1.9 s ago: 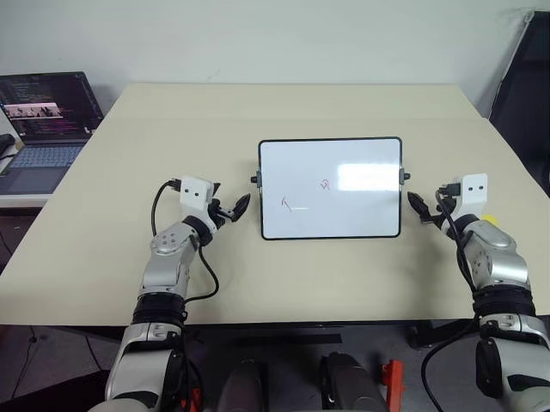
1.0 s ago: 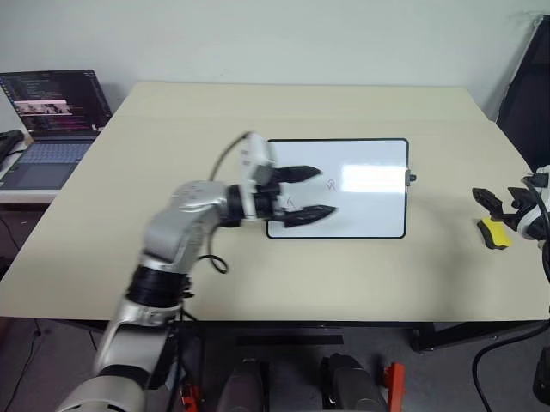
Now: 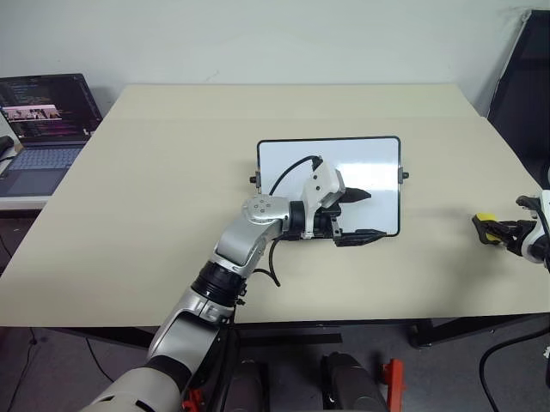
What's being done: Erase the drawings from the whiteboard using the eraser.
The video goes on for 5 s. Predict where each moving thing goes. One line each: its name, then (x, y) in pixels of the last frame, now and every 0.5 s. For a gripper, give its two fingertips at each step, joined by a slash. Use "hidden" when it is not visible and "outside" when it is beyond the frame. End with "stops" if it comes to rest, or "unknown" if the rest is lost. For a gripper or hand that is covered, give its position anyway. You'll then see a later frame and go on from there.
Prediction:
yellow and black eraser: (486, 229) (486, 230) (486, 230) (486, 230) (486, 229) (477, 173) (321, 158) (301, 179) (290, 193) (291, 222) (300, 180)
left gripper: (387, 233)/(371, 196) (384, 232)/(369, 194) (384, 231)/(369, 194) (381, 232)/(366, 195) (379, 232)/(363, 196) (339, 217)/(324, 182) (259, 233)/(241, 198) (260, 234)/(240, 203) (260, 234)/(239, 201) (261, 231)/(239, 199) (263, 227)/(242, 194)
right gripper: (477, 222)/(498, 222) (486, 223)/(502, 222) (481, 217)/(507, 219) (466, 223)/(493, 224) (474, 225)/(494, 225) (467, 171)/(489, 167) (310, 165)/(326, 149) (292, 184)/(304, 170) (283, 199)/(291, 184) (284, 229)/(289, 213) (292, 186)/(302, 172)

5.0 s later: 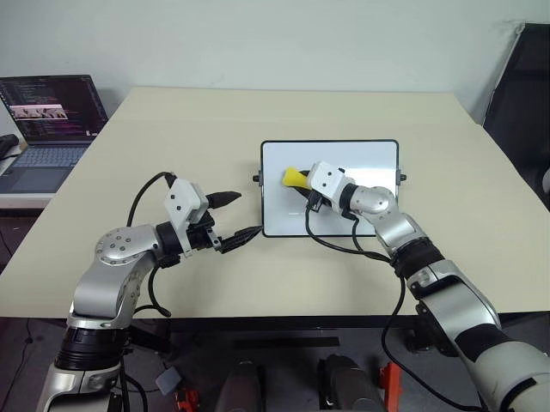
yellow and black eraser: (300, 180) (315, 226) (423, 181) (431, 181) (439, 180) (436, 171) (374, 156) (337, 163) (335, 172) (345, 173) (394, 179)
left gripper: (263, 227)/(242, 194) (267, 221)/(247, 188) (270, 192)/(247, 156) (274, 197)/(254, 160) (279, 201)/(260, 164) (280, 203)/(262, 166) stops
right gripper: (292, 186)/(302, 172) (308, 233)/(313, 216) (407, 190)/(425, 173) (416, 189)/(434, 173) (424, 188)/(443, 173) (420, 178)/(441, 164) (362, 163)/(380, 148) (329, 169)/(343, 156) (328, 178)/(340, 164) (337, 179)/(350, 165) (383, 185)/(400, 172)

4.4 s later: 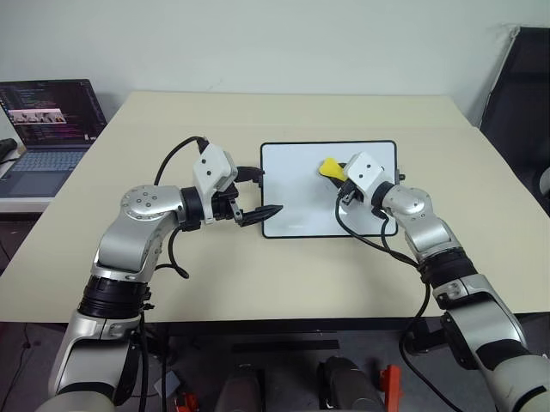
yellow and black eraser: (335, 172) (384, 177) (433, 183) (474, 187) (466, 174) (449, 167) (424, 166) (399, 165) (386, 183) (373, 209) (383, 172)
left gripper: (284, 206)/(265, 173) (283, 204)/(265, 170) (283, 203)/(265, 168) (283, 201)/(265, 165) (282, 194)/(264, 158) (285, 190)/(266, 154) (290, 191)/(271, 157) (292, 194)/(273, 160) (292, 196)/(273, 162) stops
right gripper: (328, 178)/(340, 164) (374, 184)/(390, 170) (420, 190)/(439, 177) (458, 194)/(480, 181) (451, 181)/(474, 168) (435, 173)/(457, 160) (411, 172)/(431, 159) (388, 171)/(406, 158) (376, 189)/(392, 176) (365, 215)/(378, 201) (374, 179)/(391, 166)

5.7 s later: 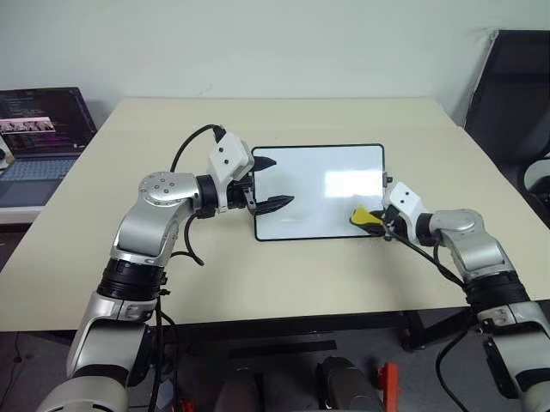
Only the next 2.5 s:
yellow and black eraser: (367, 219) (470, 182) (476, 232) (476, 230) hidden (485, 235)
left gripper: (295, 197)/(277, 162) (328, 213)/(314, 175) (348, 229)/(336, 190) (321, 212)/(303, 177) (259, 174)/(230, 180) (257, 195)/(235, 201)
right gripper: (358, 225)/(371, 212) (462, 182)/(483, 179) (467, 229)/(487, 227) (462, 209)/(497, 204) (428, 192)/(462, 191) (407, 203)/(435, 201)

